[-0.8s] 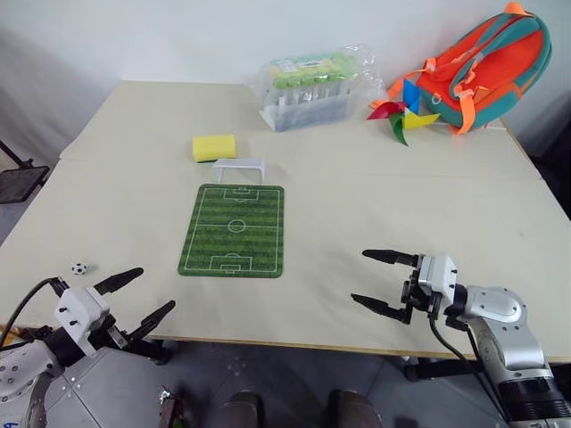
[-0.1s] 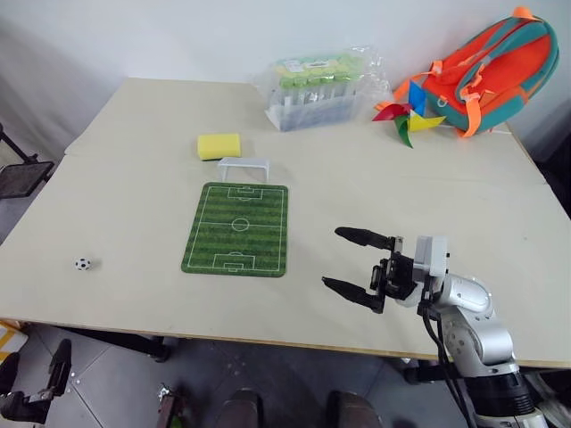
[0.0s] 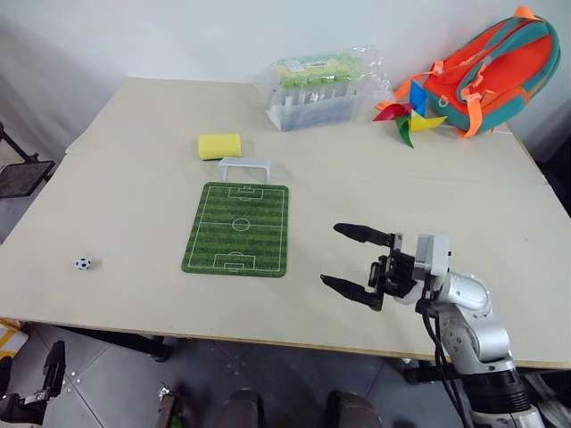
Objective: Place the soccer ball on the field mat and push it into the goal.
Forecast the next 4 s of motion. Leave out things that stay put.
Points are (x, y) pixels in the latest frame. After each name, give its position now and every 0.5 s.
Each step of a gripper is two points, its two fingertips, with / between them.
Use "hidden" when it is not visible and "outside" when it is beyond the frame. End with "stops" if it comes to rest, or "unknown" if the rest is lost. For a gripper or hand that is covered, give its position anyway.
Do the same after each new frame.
small soccer ball: (83, 264) (74, 270) (93, 262) (153, 234) (191, 249) (202, 255) (214, 260) stops
left gripper: (10, 358)/(62, 342) (36, 298)/(82, 287) (84, 250)/(118, 248) (163, 220)/(175, 230) (198, 234)/(205, 252) (204, 236)/(211, 261) (210, 238)/(218, 270) (209, 259)/(215, 276) (222, 266)/(226, 271)
right gripper: (334, 226)/(320, 276) (334, 229)/(320, 277) (341, 232)/(327, 280) (360, 237)/(347, 285) (362, 250)/(354, 300) (361, 252)/(352, 301) (360, 253)/(350, 301) stops

